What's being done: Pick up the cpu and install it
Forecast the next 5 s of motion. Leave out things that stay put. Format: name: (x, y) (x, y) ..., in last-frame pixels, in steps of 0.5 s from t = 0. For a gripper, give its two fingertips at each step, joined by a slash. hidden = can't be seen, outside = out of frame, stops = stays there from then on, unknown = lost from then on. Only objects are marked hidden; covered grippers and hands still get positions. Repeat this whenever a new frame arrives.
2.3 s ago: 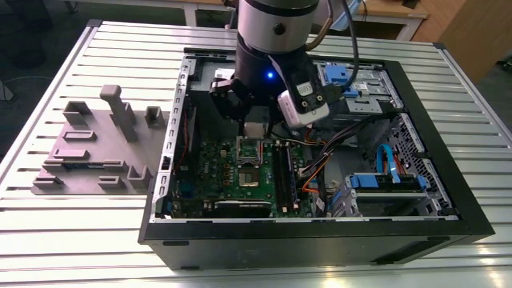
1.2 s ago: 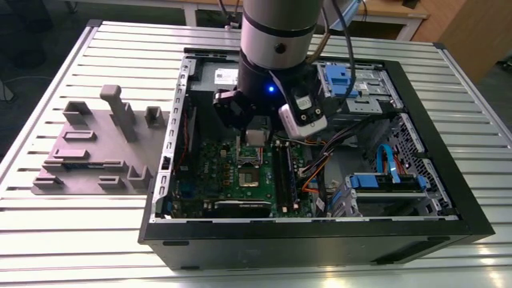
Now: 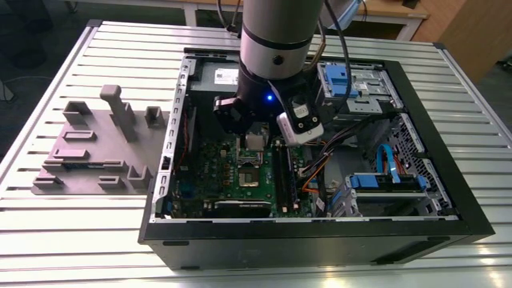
silver square CPU chip: (254, 142) (254, 144) (254, 146) (254, 149) (254, 151) (253, 154) (253, 157) (253, 158) stops
gripper: (268, 147)/(247, 146) (268, 148)/(247, 147) (268, 151)/(246, 151) (267, 156)/(246, 155) (267, 160)/(246, 160) (267, 161)/(246, 160) (267, 161)/(246, 160) (267, 161)/(246, 161) (266, 163)/(246, 162) stops

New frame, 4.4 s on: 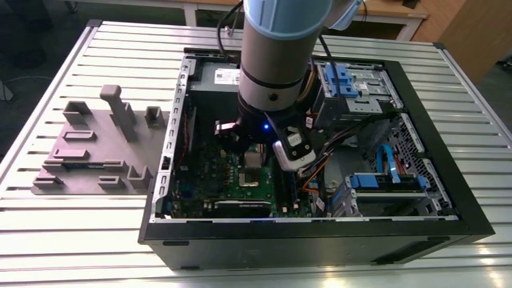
silver square CPU chip: (253, 160) (252, 161) (252, 162) (252, 165) (251, 168) (251, 171) (250, 173) stops
gripper: (266, 164)/(246, 164) (266, 165)/(246, 165) (266, 166)/(246, 166) (265, 169)/(245, 169) (265, 172)/(245, 171) (265, 175)/(245, 175) (264, 177)/(244, 176) stops

